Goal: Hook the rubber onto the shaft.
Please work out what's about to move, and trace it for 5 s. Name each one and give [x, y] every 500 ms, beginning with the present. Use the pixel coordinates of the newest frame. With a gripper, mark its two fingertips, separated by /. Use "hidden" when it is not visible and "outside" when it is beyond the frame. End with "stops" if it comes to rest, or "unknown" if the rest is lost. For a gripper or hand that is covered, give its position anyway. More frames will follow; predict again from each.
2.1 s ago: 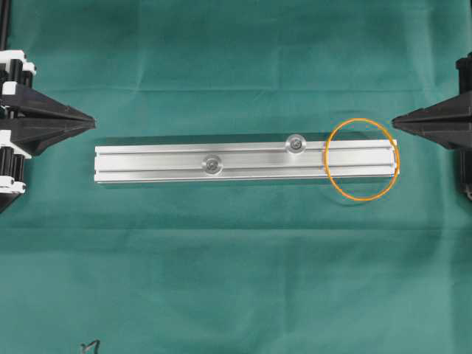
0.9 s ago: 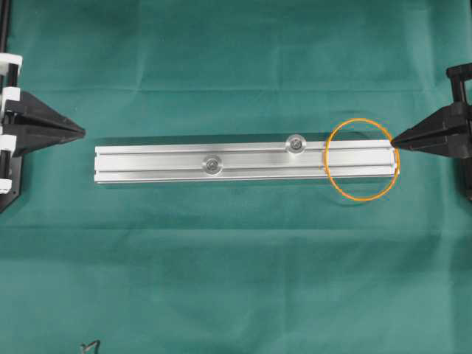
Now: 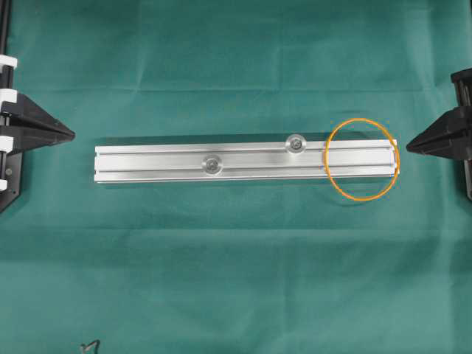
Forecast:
robot's right gripper: [411, 153]/[411, 151] [448, 158]/[448, 156] [454, 157]/[454, 155] [455, 158]/[455, 151] [456, 181]/[456, 129] [456, 181]/[456, 130] [446, 181]/[446, 129] [417, 181]/[417, 129] [395, 182]/[396, 130] [387, 182]/[388, 130] [387, 182]/[388, 130]

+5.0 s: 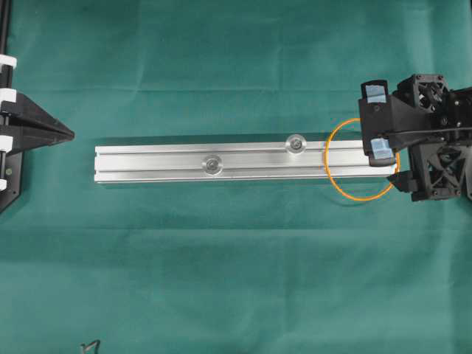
orange rubber ring: [361, 159] [361, 159] [361, 159] [361, 159] [361, 159] [361, 159] [361, 159] [362, 160] [363, 161] [364, 163] [372, 155]
robot's right gripper: [387, 182]/[388, 130] [387, 183]/[388, 131] [380, 203]/[378, 153] [372, 219]/[368, 171] [367, 226]/[365, 180] [364, 228]/[362, 183] [364, 227]/[363, 185] [363, 208]/[362, 203] [363, 207]/[362, 204] [369, 204]/[369, 201] [386, 191]/[386, 188]

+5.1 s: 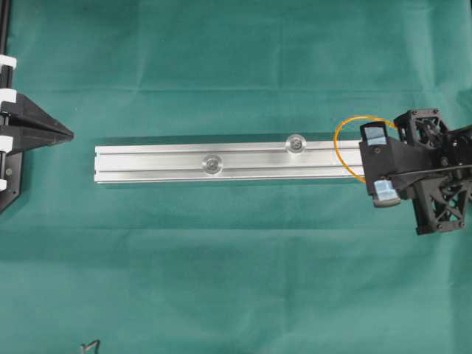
orange rubber ring: [373, 153] [375, 153] [355, 151] [335, 149] [316, 147] [301, 148] [298, 150] [298, 152] [297, 153] [297, 158] [299, 166]
robot's right gripper: [388, 189]/[388, 185] [392, 185]/[392, 181] [390, 184]/[390, 180] [369, 181]/[368, 177] [329, 180]/[329, 176] [312, 180]/[312, 175] [312, 180]/[312, 176] [309, 182]/[309, 178] [309, 183]/[309, 179] [308, 190]/[307, 186] [309, 202]/[309, 198]

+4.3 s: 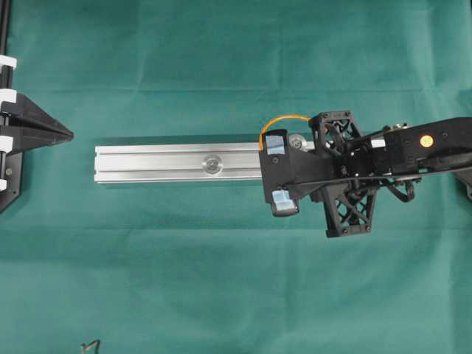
orange rubber ring: [296, 155] [298, 163] [299, 171] [301, 179] [302, 180] [302, 181] [301, 181] [300, 181] [291, 180] [278, 172] [269, 165]
robot's right gripper: [308, 186]/[308, 182] [308, 197]/[308, 193] [310, 208]/[310, 204] [310, 226]/[310, 222] [311, 228]/[310, 224] [305, 230]/[305, 226] [301, 231]/[302, 227] [296, 232]/[299, 229] [286, 233]/[288, 230] [254, 214]/[257, 212] [234, 208]/[236, 205]

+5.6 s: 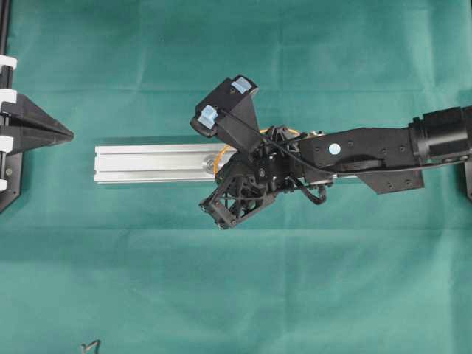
orange rubber ring: [260, 159] [258, 157] [257, 156] stops
robot's right gripper: [217, 187]/[220, 184] [209, 175]/[212, 173] [208, 170]/[211, 168] [204, 175]/[207, 173] [205, 176]/[208, 174] [196, 169]/[199, 167] [197, 174]/[200, 172] [193, 174]/[196, 173] [192, 175]/[195, 174] [192, 181]/[195, 180] [205, 189]/[208, 188]

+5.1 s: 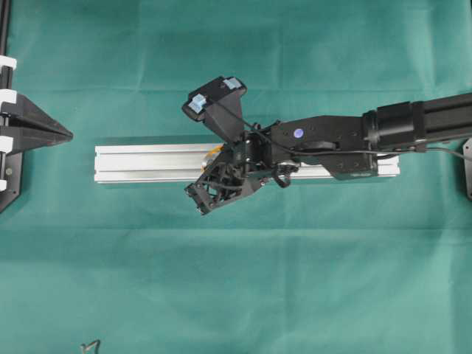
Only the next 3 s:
robot's right gripper: [208, 188]/[211, 187] [221, 186]/[224, 185] [235, 181]/[237, 179] [234, 180]/[236, 178] [226, 186]/[246, 172] [221, 189]/[252, 166] [225, 174]/[256, 149]

